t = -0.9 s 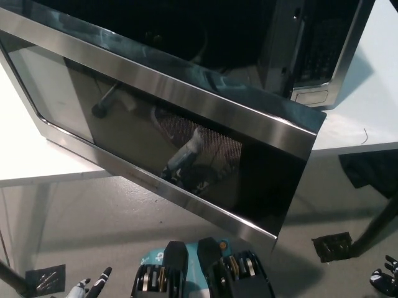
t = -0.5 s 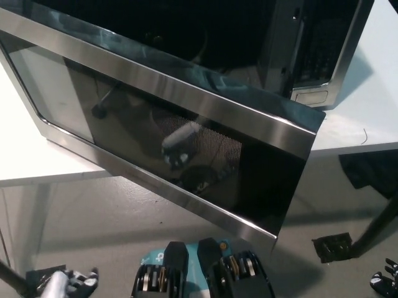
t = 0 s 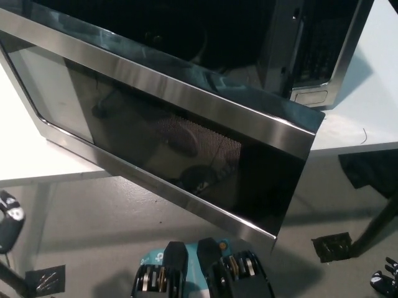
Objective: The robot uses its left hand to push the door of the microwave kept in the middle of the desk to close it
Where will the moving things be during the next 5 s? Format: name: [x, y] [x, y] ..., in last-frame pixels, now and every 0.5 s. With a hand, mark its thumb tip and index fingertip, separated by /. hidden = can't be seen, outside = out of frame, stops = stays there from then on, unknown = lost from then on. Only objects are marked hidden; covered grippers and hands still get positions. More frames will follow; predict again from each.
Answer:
microwave door: [158, 123] [158, 123] [158, 123] [165, 110] [163, 79] [168, 59] [172, 49] [165, 45] [161, 45] [166, 45] [164, 45]
stainless steel microwave: [188, 55] [188, 55] [188, 55] [188, 55] [188, 55] [196, 50] [196, 41] [186, 38] [182, 38] [187, 38] [185, 38]
left robot hand: [3, 193]/[0, 201] [24, 98]/[9, 101] [157, 143]/[143, 146] [231, 139]/[216, 141] [234, 90]/[221, 96] [238, 62]/[227, 67] [245, 47]/[233, 51] [247, 72]/[234, 76] [222, 115]/[207, 121] [127, 161]/[113, 168] [78, 219]/[66, 226]
right robot hand: [379, 272]/[387, 259] [382, 270]/[389, 256] [388, 272]/[395, 258] [390, 272]/[396, 258] [389, 275]/[396, 260] [385, 281]/[392, 268] [382, 292]/[389, 278] [381, 297]/[387, 284] [381, 297]/[387, 285] [382, 291]/[389, 278] [385, 285]/[392, 272]

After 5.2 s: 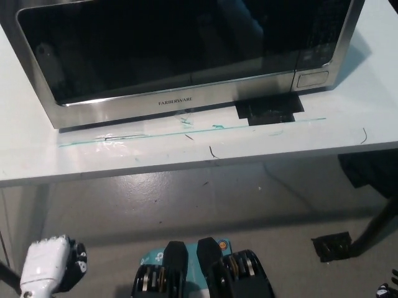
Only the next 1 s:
left robot hand: [80, 245]/[68, 250] [91, 272]/[80, 276] [103, 297]/[92, 296]

